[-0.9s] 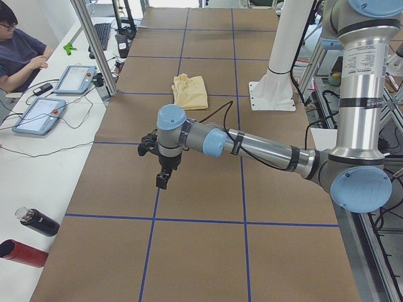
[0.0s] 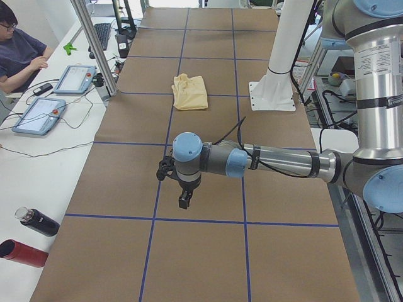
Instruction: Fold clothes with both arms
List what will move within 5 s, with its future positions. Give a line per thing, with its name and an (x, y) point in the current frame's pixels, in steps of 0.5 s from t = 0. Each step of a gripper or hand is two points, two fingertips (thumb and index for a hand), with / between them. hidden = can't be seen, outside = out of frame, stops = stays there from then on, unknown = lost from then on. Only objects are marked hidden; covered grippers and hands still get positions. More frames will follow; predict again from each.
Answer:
robot's left gripper: (187, 205)/(195, 185) (193, 217)/(199, 196) (194, 224)/(200, 203) (193, 231)/(198, 208) (194, 230)/(197, 205) (194, 228)/(197, 203) stops

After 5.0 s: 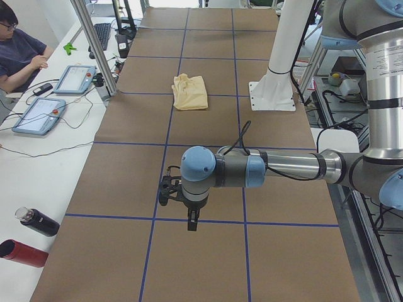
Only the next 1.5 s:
human hand on the left: (46, 58)/(48, 64) (45, 55)/(48, 61) (44, 52)/(48, 58) (61, 48)/(66, 52)
human hand on the right: outside outside (41, 64)/(42, 69) (39, 56)/(35, 61)

